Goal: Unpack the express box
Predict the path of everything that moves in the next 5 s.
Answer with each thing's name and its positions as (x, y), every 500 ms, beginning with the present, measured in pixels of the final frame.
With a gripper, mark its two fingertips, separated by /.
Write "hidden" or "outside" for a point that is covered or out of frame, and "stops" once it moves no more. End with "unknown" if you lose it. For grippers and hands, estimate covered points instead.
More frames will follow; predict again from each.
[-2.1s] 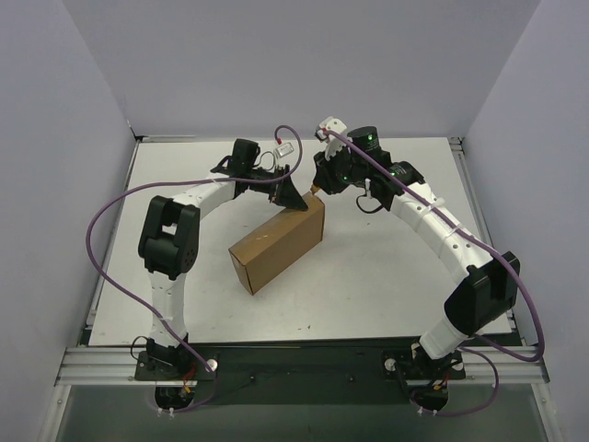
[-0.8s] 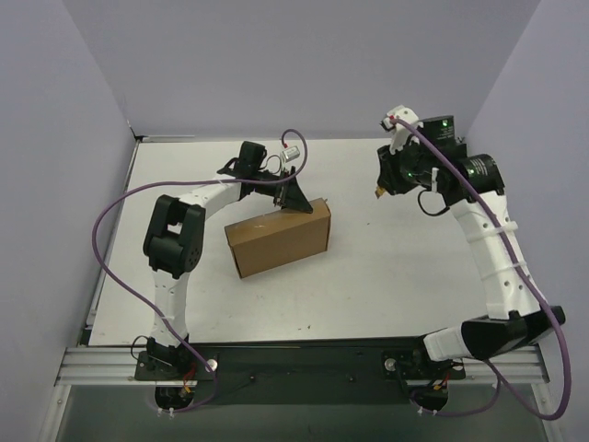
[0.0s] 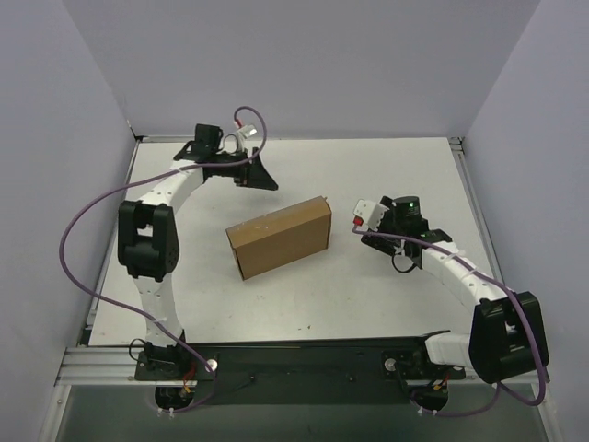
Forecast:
brown cardboard box: (279, 238) (279, 238) (276, 263) (286, 268) (286, 268) (290, 262) (296, 250) (297, 249) stops
robot's left gripper: (269, 186)/(279, 186) (248, 217)/(252, 216) (265, 252)/(266, 254) (238, 249)/(245, 253) (253, 251)/(257, 250) (271, 230)/(274, 230) (259, 217)/(261, 215) (264, 228)/(266, 227) stops
robot's right gripper: (382, 239)/(393, 217) (339, 208)/(341, 205) (300, 209)/(300, 209) (308, 201)/(333, 193) (327, 246)/(329, 244) (289, 209)/(291, 207) (281, 201)/(296, 189) (279, 230)/(298, 209) (282, 245)/(303, 220) (286, 245)/(305, 224) (289, 239)/(304, 228)

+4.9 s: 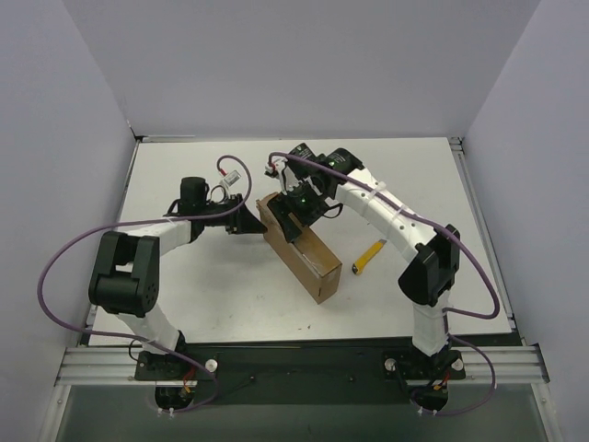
robot's right gripper: (288, 241)/(303, 228) (297, 232)/(310, 228) (287, 228)/(311, 215) (283, 233)/(307, 214) (280, 237)/(303, 219) (282, 238)/(300, 221) (283, 234)/(298, 223) (285, 225)/(307, 209) (277, 241)/(288, 221) (287, 243)/(296, 226) (291, 242)/(297, 228)

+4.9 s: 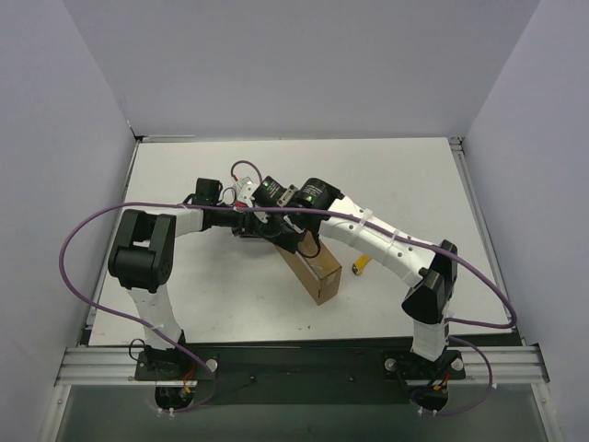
brown cardboard box: (300, 249) (300, 249) (302, 247) (304, 245) (276, 255) (295, 253) stops
robot's left gripper: (269, 236)/(273, 234) (269, 237)/(273, 236) (272, 230)/(276, 228) (281, 224)/(284, 224) (272, 238)/(275, 242) (279, 242)/(283, 246) (285, 255)/(288, 259) stops
robot's right gripper: (289, 243)/(297, 228) (303, 228)/(307, 220) (332, 219)/(335, 215) (316, 246)/(324, 245) (283, 248)/(293, 249) (359, 192)/(371, 194) (332, 223)/(341, 222) (328, 227)/(337, 225) (325, 234)/(333, 232) (340, 232)/(348, 229) (339, 232)/(346, 230)

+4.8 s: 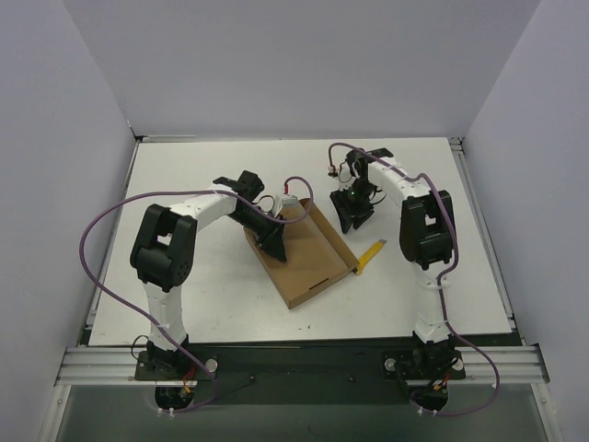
brown cardboard box: (299, 252) (299, 252) (297, 254) (307, 246) (315, 235) (320, 222) (330, 217) (328, 226) (316, 231) (305, 236) (305, 236)
yellow utility knife: (369, 257) (369, 257) (369, 257) (378, 248) (385, 240) stops
pale green case: hidden hidden hidden hidden (321, 233) (323, 228) (319, 227) (299, 230) (291, 233) (282, 236) (269, 234)
robot's left gripper: (284, 258)/(287, 262) (284, 258)/(287, 262) (282, 259)/(285, 263) (297, 207)/(300, 222) (308, 214)/(313, 225) (294, 221)/(310, 235) (296, 238)/(310, 246) (261, 226)/(276, 231) (277, 217)/(298, 223) (275, 226)/(299, 231) (255, 241)/(281, 249)
robot's right gripper: (344, 232)/(352, 230) (334, 235)/(341, 233) (333, 241)/(333, 241) (330, 198)/(330, 198) (324, 208)/(324, 208) (348, 188)/(348, 188) (366, 189)/(366, 189) (395, 212)/(395, 212) (373, 243)/(373, 243) stops

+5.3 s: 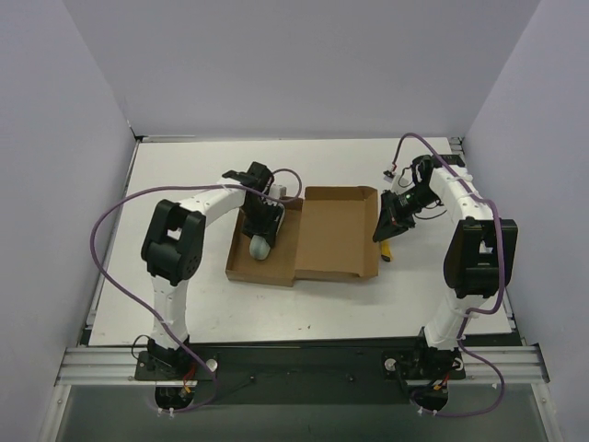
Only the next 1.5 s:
pale green case: (265, 232) (203, 202) (195, 233) (195, 246)
robot's left gripper: (261, 243)/(275, 246) (220, 202)/(228, 201) (201, 258)/(211, 255) (177, 262)/(200, 258)
robot's right gripper: (373, 240)/(373, 240) (374, 229)/(391, 231) (381, 219)/(405, 216) (383, 220)/(410, 217)

